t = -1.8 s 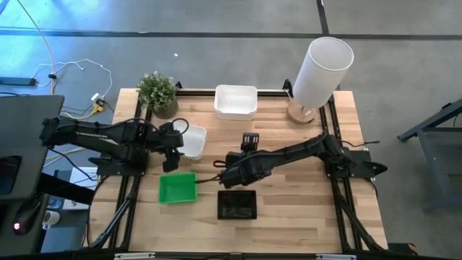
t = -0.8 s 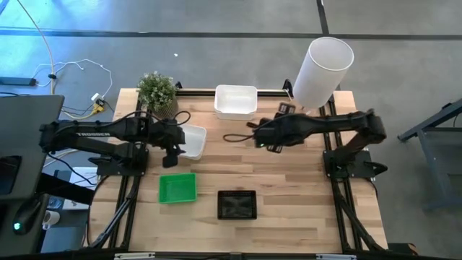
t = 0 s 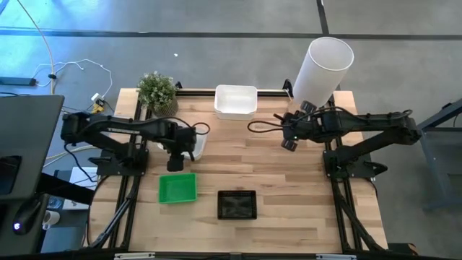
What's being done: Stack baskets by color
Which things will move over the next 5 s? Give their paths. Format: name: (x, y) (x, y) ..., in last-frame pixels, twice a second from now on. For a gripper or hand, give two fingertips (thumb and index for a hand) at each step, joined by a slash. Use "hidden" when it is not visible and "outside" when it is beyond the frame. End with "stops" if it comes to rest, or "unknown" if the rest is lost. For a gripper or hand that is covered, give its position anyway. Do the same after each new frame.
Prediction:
white plastic basket: (184, 141) (182, 140) (176, 140) (194, 120) (212, 100) (226, 83) (236, 71) (238, 70) (238, 83) (234, 90) (230, 95)
robot's left gripper: (182, 152)/(182, 159) (181, 151)/(181, 157) (184, 156)/(184, 156) (197, 148)/(197, 148) (216, 126)/(216, 126) (235, 94)/(235, 94) (239, 88)/(239, 88) (239, 85)/(239, 85) (241, 99)/(241, 99) (238, 108)/(238, 108) (235, 111)/(235, 111)
robot's right gripper: (284, 125)/(288, 119) (284, 124)/(287, 117) (283, 123)/(286, 116) (279, 122)/(283, 115) (279, 119)/(283, 112) (287, 102)/(292, 96) (290, 97)/(297, 92) (289, 98)/(295, 93) (289, 100)/(295, 95) stops

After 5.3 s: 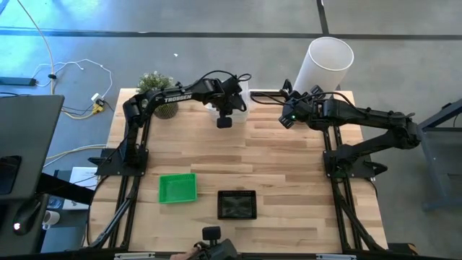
hand on the left: (197, 258)/(200, 248) (197, 256)/(197, 247) (198, 255)/(195, 246) (196, 256)/(193, 246) (193, 259)/(191, 247) outside outside outside outside outside outside
robot's left gripper: (231, 112)/(231, 112) (226, 113)/(226, 113) (226, 111)/(226, 114) (226, 107)/(226, 113) (222, 103)/(222, 110) (208, 114)/(209, 120) (194, 144)/(195, 150) (181, 173)/(181, 180) (176, 197)/(175, 204) (175, 206)/(175, 213) (177, 202)/(177, 209)
robot's right gripper: (289, 102)/(295, 97) (289, 102)/(295, 97) (289, 104)/(294, 99) (286, 107)/(292, 102) (276, 123)/(280, 118) (266, 147)/(267, 139) (255, 166)/(256, 158) (252, 161)/(253, 153) (249, 155)/(251, 148) stops

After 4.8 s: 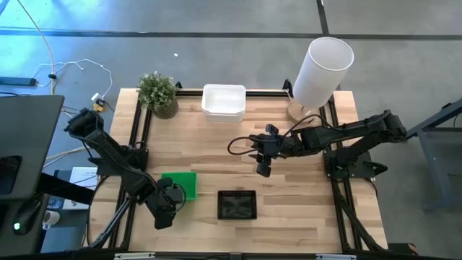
green plastic basket: (178, 186) (182, 173) (184, 162) (183, 153) (183, 148) stops
black plastic basket: (237, 204) (237, 204) (237, 204) (237, 204) (237, 204) (237, 204) (237, 204) (236, 204) (236, 203) (231, 194) (225, 180)
robot's left gripper: (175, 206)/(175, 212) (183, 193)/(184, 199) (188, 179)/(189, 185) (185, 169)/(186, 175) (180, 163)/(182, 169) (186, 174)/(187, 180) (186, 179)/(187, 186) (186, 179)/(187, 186) (187, 177)/(189, 183) stops
robot's right gripper: (249, 155)/(251, 148) (249, 155)/(251, 148) (249, 155)/(251, 148) (249, 157)/(251, 150) (251, 169)/(252, 162) (249, 191)/(249, 183) (242, 218)/(240, 209) (242, 237)/(240, 229) (244, 236)/(241, 228) (236, 220)/(235, 213) (227, 203)/(227, 196)

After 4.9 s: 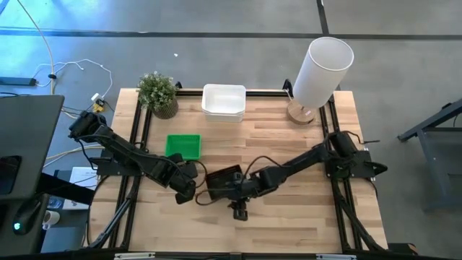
black plastic basket: (225, 183) (222, 167) (219, 154) (218, 152) (218, 152) (219, 150) (220, 146) stops
robot's left gripper: (187, 176)/(189, 183) (187, 176)/(189, 183) (188, 176)/(189, 183) (187, 176)/(189, 183) (188, 176)/(189, 183) (187, 177)/(188, 183) (187, 178)/(188, 184) (197, 183)/(197, 189) (207, 188)/(205, 195) (199, 174)/(198, 181) (190, 169)/(188, 175)
robot's right gripper: (229, 207)/(229, 200) (221, 188)/(222, 182) (216, 172)/(218, 165) (214, 161)/(216, 155) (210, 176)/(210, 169) (211, 174)/(213, 167) (211, 166)/(213, 159) (221, 164)/(221, 157) (238, 149)/(240, 142) (262, 144)/(264, 137) (278, 147)/(279, 140)

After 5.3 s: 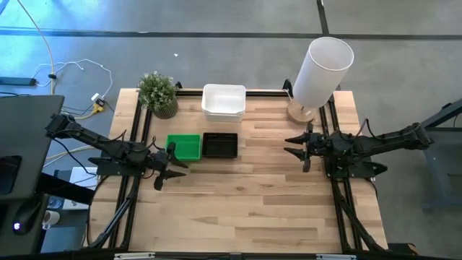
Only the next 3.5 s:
robot's left gripper: (188, 169)/(186, 175) (187, 169)/(185, 176) (189, 157)/(189, 164) stops

